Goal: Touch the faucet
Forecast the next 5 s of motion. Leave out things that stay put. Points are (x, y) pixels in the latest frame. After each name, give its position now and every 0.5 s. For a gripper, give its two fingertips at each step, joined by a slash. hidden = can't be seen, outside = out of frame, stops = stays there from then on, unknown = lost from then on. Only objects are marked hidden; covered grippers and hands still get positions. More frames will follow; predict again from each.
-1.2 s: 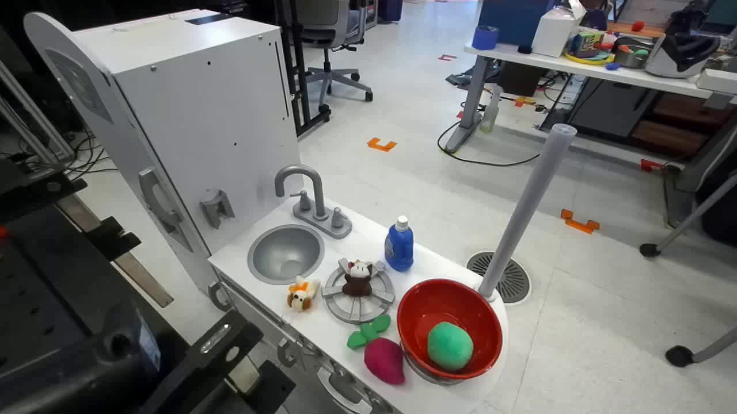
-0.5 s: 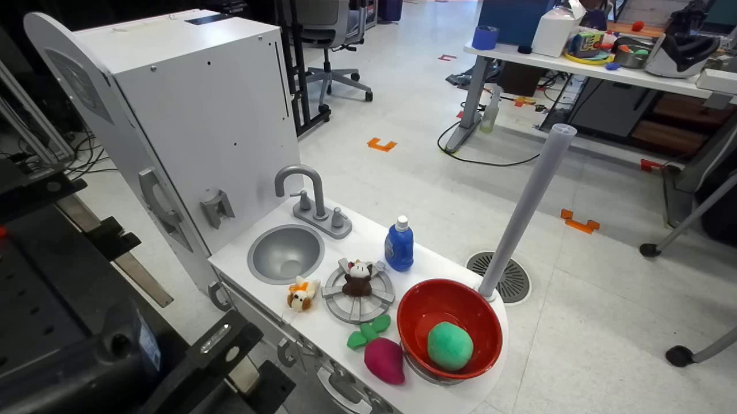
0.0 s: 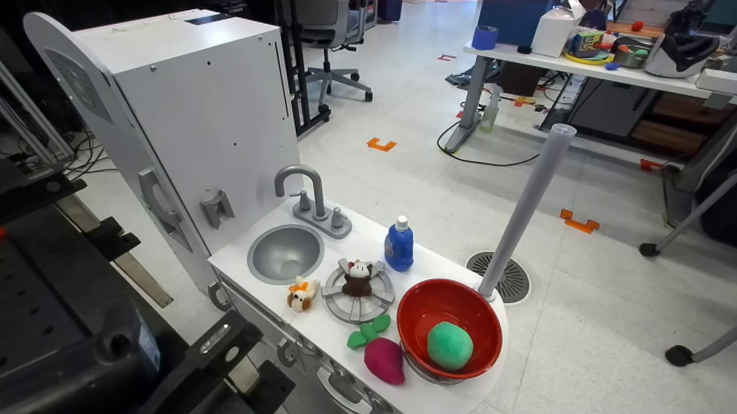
gripper: outside outside (282, 28)/(262, 16) (296, 132)/(281, 109) (312, 161)/(299, 138) (309, 170)/(297, 147) (306, 194)/(294, 171) (293, 208)/(286, 185) (286, 212)/(282, 191) (313, 187)/(311, 166) (301, 160)/(300, 140)

